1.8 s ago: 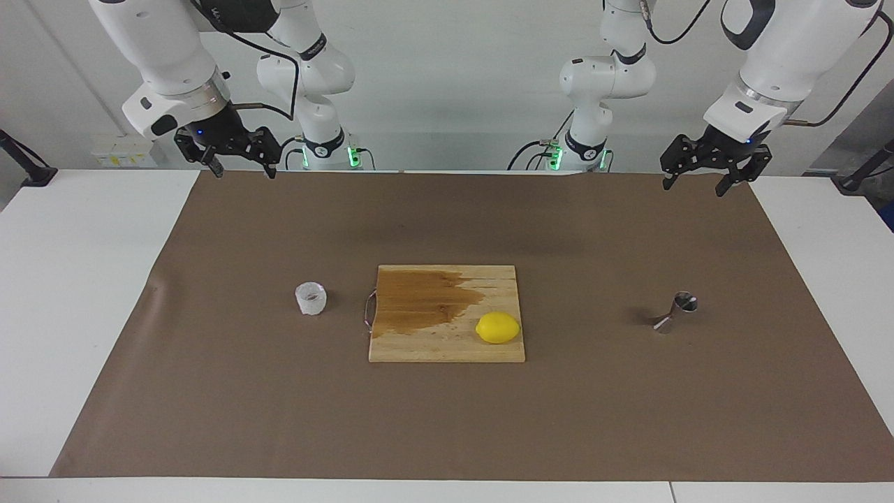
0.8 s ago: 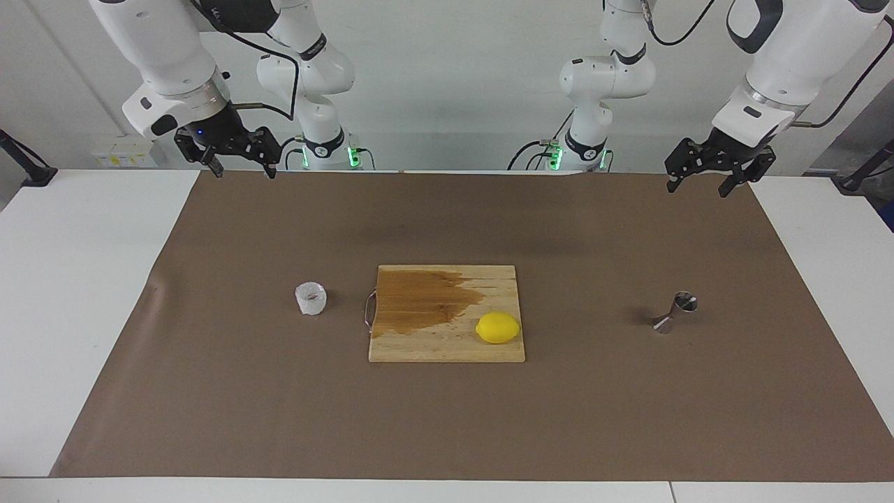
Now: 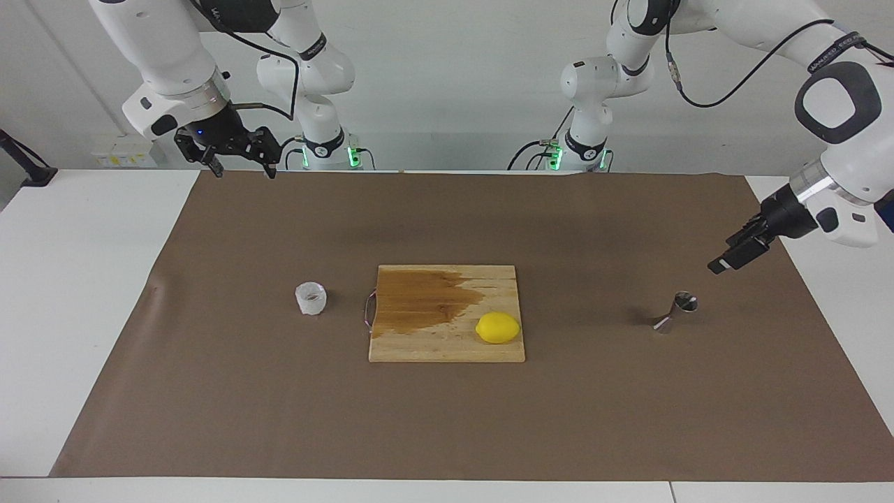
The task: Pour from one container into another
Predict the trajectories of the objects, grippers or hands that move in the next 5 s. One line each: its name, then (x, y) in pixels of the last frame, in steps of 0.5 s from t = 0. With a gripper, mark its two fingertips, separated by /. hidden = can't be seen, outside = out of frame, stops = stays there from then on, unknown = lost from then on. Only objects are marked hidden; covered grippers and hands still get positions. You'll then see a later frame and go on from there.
robot's left gripper: (716, 267)/(733, 244) (741, 312)/(740, 278) (755, 334)/(744, 297) (743, 333)/(729, 297) (717, 325)/(699, 289) (707, 329)/(684, 295) (703, 326)/(678, 294) (698, 331)/(671, 299) (692, 335)/(665, 303) (682, 331)/(655, 299) (669, 324)/(660, 313)

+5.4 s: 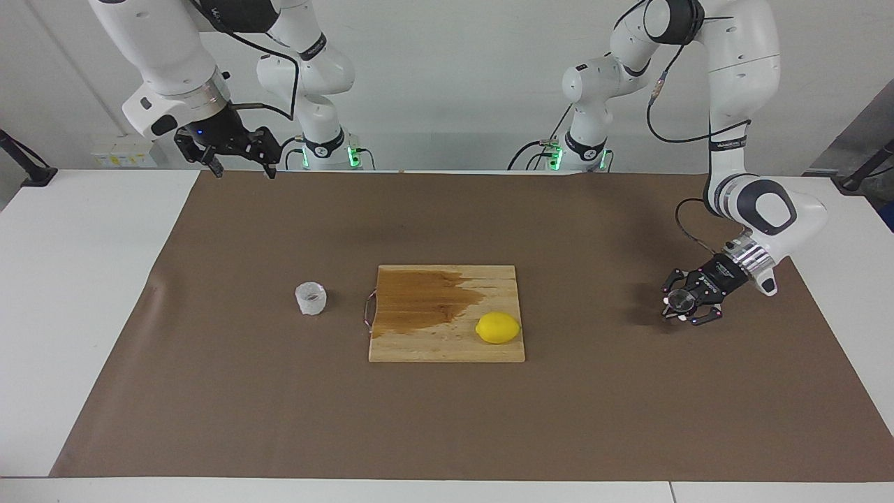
metal jigger: (675, 307) (654, 303) (610, 290) (560, 277) (519, 272) (483, 269) (459, 278) (447, 286) (444, 294) stops
robot's left gripper: (667, 321)/(664, 318) (651, 318)/(647, 314) (597, 302)/(594, 298) (545, 292)/(543, 288) (506, 287)/(503, 283) (469, 284)/(467, 280) (441, 293)/(439, 289) (433, 300)/(431, 296) (429, 308)/(427, 304) (430, 309)/(428, 305) (439, 317)/(425, 295)

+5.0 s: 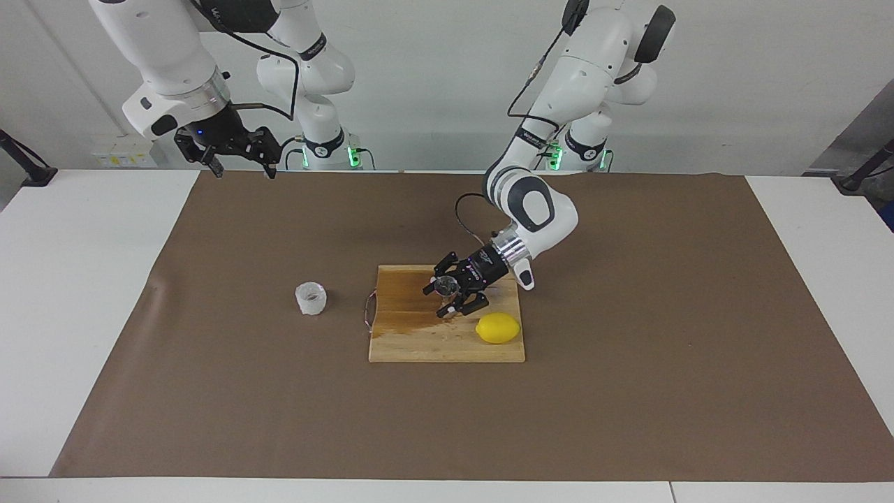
robot's left gripper: (438, 317)/(425, 296) (454, 324)/(434, 295) (463, 324)/(444, 297) (468, 304)/(454, 280) (482, 307)/(473, 286) (498, 313)/(495, 293) (501, 311)/(511, 296) (528, 292)/(554, 283) (599, 257)/(637, 256) (660, 228)/(706, 227) (675, 202)/(724, 201)
robot's right gripper: (222, 173)/(271, 174) (222, 173)/(271, 174) (222, 173)/(271, 174) (222, 173)/(271, 174) (222, 173)/(271, 174) (218, 171)/(267, 171) (217, 182)/(264, 163) (221, 225)/(254, 191) (251, 275)/(268, 236) (288, 298)/(298, 261) (304, 312)/(311, 278)

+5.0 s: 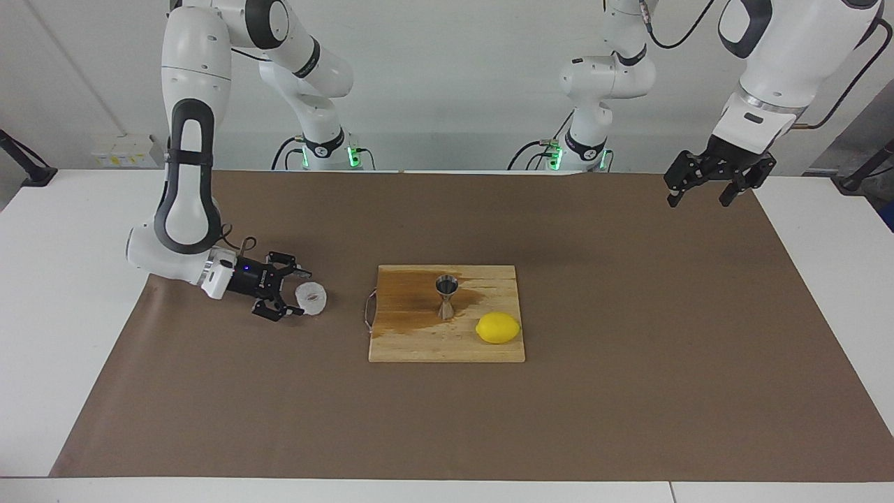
small white plastic cup: (310, 298) (313, 298) (316, 299) (357, 286) (400, 273) (424, 266) (423, 266) (427, 262) stops
robot's right gripper: (304, 312)/(310, 278) (323, 319)/(327, 287) (330, 314)/(332, 300) (373, 298)/(375, 287) (412, 289)/(415, 278) (429, 284)/(431, 273) stops

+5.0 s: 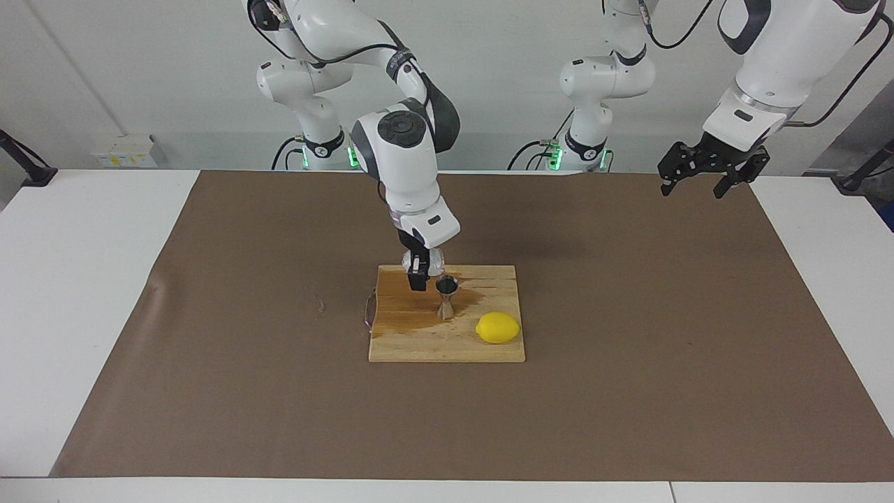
small white plastic cup: (429, 260) (427, 263) (430, 266) (404, 274) (361, 279) (319, 284) (307, 291) (304, 291) (308, 295) stops
robot's right gripper: (426, 282)/(428, 273) (424, 284)/(426, 274) (434, 285)/(436, 275) (407, 293)/(410, 283) (363, 294)/(365, 283) (329, 296)/(330, 286) (324, 303)/(325, 295) (321, 304)/(322, 295) (324, 308)/(326, 294) (318, 316)/(323, 284) (303, 310)/(306, 278)

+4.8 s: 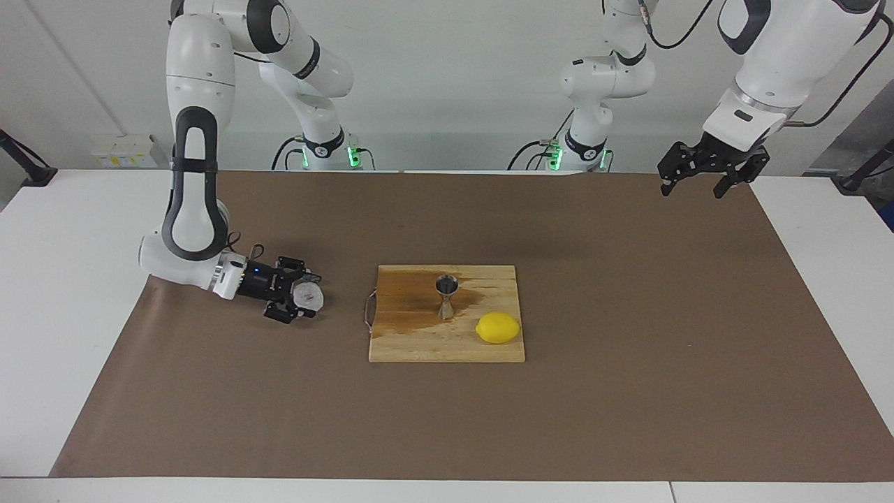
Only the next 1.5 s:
robot's right gripper: (316, 314)/(320, 282) (284, 299)/(288, 265) (259, 278)/(276, 240) (256, 265)/(290, 236)

